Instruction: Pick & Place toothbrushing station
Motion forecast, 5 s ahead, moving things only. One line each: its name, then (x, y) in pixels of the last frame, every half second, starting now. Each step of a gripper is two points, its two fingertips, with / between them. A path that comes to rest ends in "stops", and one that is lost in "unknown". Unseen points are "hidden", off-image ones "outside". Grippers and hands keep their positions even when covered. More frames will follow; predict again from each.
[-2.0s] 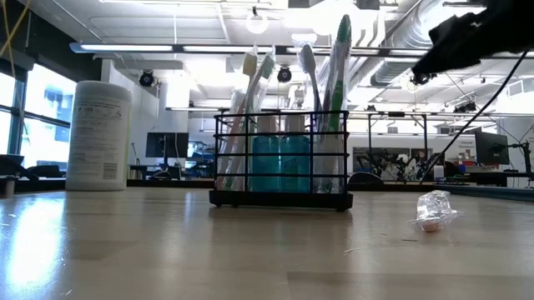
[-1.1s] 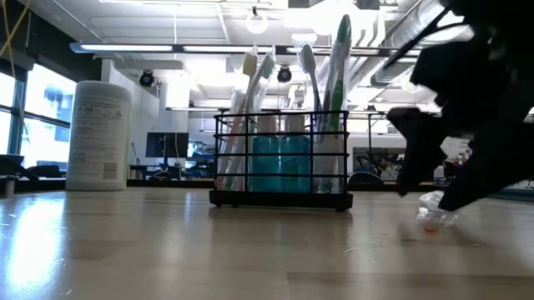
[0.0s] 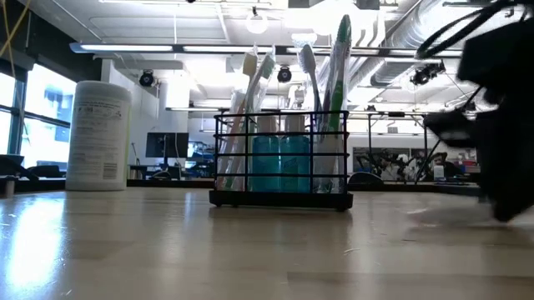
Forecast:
orange toothbrush in clear wrapper: (482, 215) (469, 8) (387, 9) hidden hidden hidden hidden hidden hidden hidden hidden
robot's right gripper: (493, 219)/(490, 218) (442, 12)/(439, 12) (369, 13)/(367, 11) outside outside outside outside outside outside outside outside

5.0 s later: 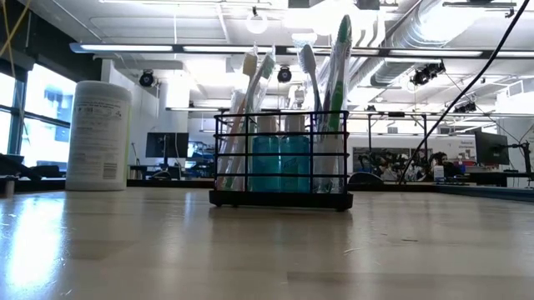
orange toothbrush in clear wrapper: hidden hidden hidden hidden hidden hidden hidden hidden (382, 28) (348, 43) (338, 78)
robot's left gripper: outside outside outside outside outside outside outside (202, 1)/outside (199, 3)/outside (195, 9)/outside (195, 9)/outside
robot's right gripper: outside outside outside outside outside outside outside outside (375, 15)/(375, 16) (346, 18)/(346, 20) (332, 73)/(332, 74)

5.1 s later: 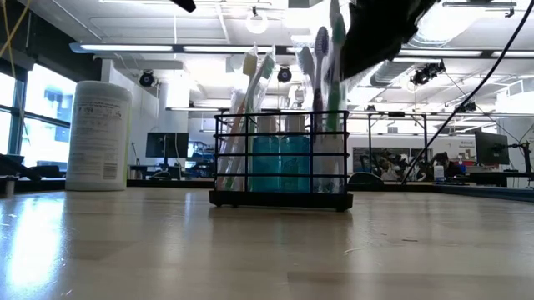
orange toothbrush in clear wrapper: (336, 85) (334, 95) (331, 105) (335, 110) stops
robot's left gripper: (195, 9)/outside (194, 9)/outside (192, 9)/outside (192, 9)/outside (186, 15)/(177, 2) (142, 31)/(137, 32) outside (109, 16)/(109, 16) (107, 22)/(107, 21) (102, 52)/(102, 52) (89, 72)/(89, 72)
robot's right gripper: (329, 83)/(330, 83) (324, 104)/(325, 105) (322, 104)/(326, 108) (327, 82)/(333, 90) (361, 28)/(362, 42) (419, 32)/(419, 32) (441, 30)/(440, 30) (461, 1)/(461, 2) (460, 7)/(459, 7) (445, 43)/(445, 44) (454, 41)/(453, 42)

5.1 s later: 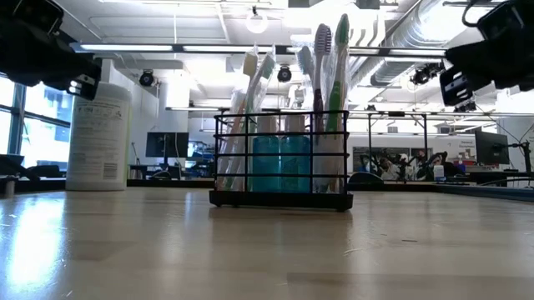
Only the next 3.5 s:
robot's right gripper: (448, 55)/(448, 56) (433, 69)/(433, 69) stops

